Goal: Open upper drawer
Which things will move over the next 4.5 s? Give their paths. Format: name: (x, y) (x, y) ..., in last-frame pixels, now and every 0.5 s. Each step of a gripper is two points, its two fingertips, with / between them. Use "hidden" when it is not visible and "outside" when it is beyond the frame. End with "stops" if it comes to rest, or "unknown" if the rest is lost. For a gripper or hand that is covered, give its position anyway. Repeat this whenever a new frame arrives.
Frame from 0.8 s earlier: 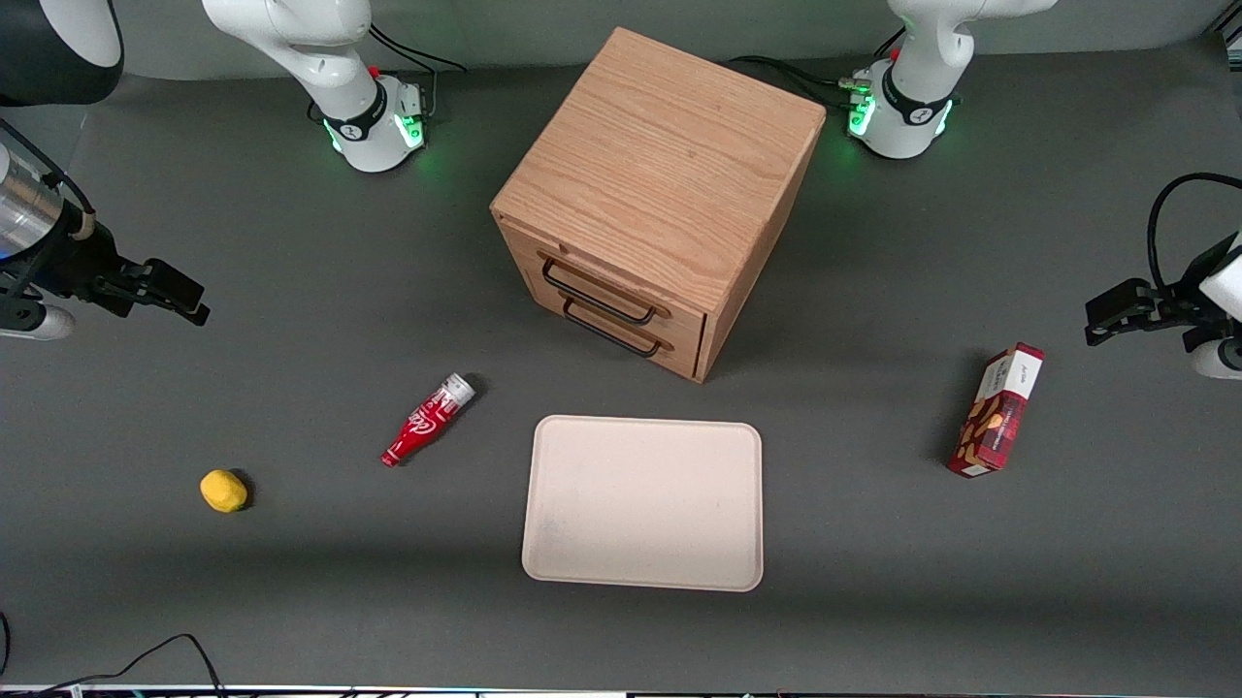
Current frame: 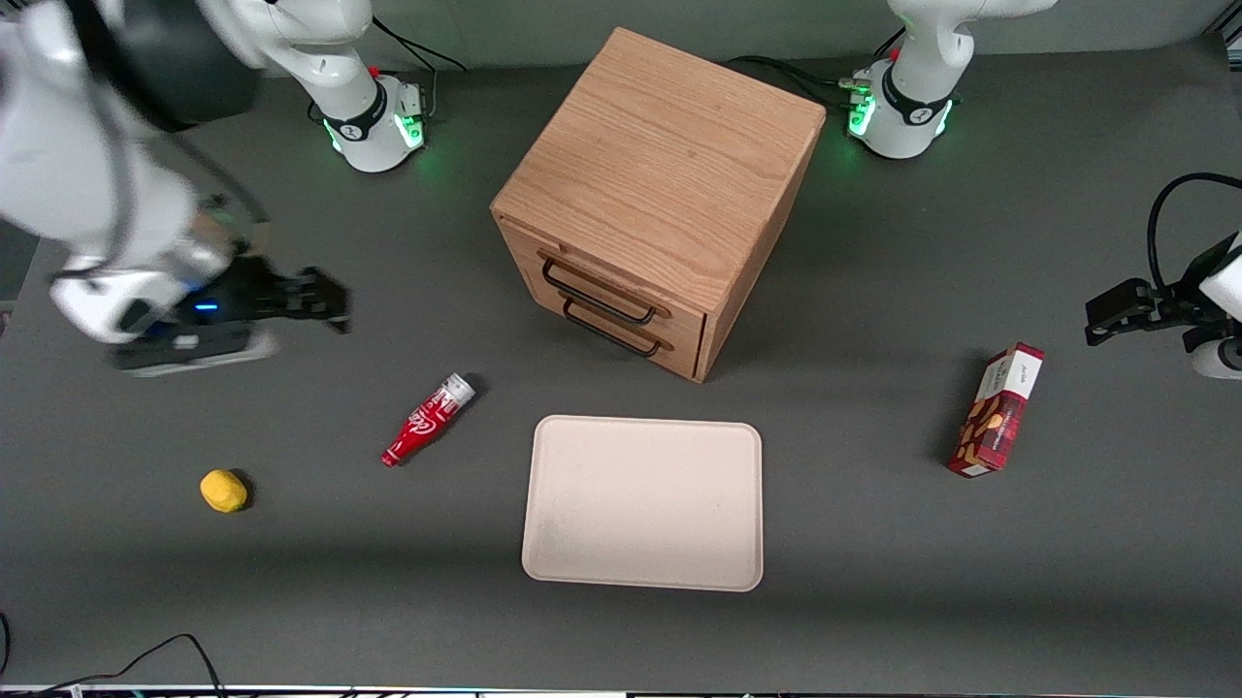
wooden upper drawer with black handle: (650, 198) (650, 198) (650, 198) (650, 198) (645, 208) (635, 226) (602, 287) (569, 348) (561, 364) (559, 368)
left gripper: (347, 324)/(345, 297) (513, 294)/(499, 268) (606, 281)/(587, 260) (609, 291)/(593, 277) (602, 306)/(590, 295) (589, 327)/(577, 317) (539, 377)/(525, 362) (489, 428)/(472, 408) (481, 442)/(464, 419) (483, 446)/(468, 421)

